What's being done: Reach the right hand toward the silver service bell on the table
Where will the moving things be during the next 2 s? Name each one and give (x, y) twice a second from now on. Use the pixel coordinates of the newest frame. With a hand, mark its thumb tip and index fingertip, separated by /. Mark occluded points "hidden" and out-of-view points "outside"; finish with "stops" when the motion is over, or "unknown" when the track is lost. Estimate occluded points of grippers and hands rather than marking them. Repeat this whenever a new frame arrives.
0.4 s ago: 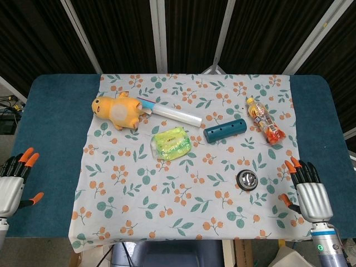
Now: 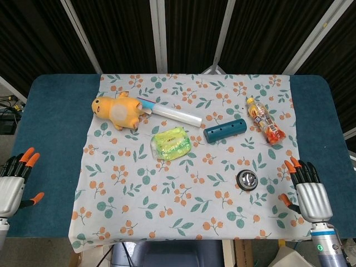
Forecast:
right robot hand: (282, 195)/(285, 161) (277, 187)/(271, 162) (261, 191)/(251, 169) (261, 193)/(251, 171) (262, 196)/(252, 174)

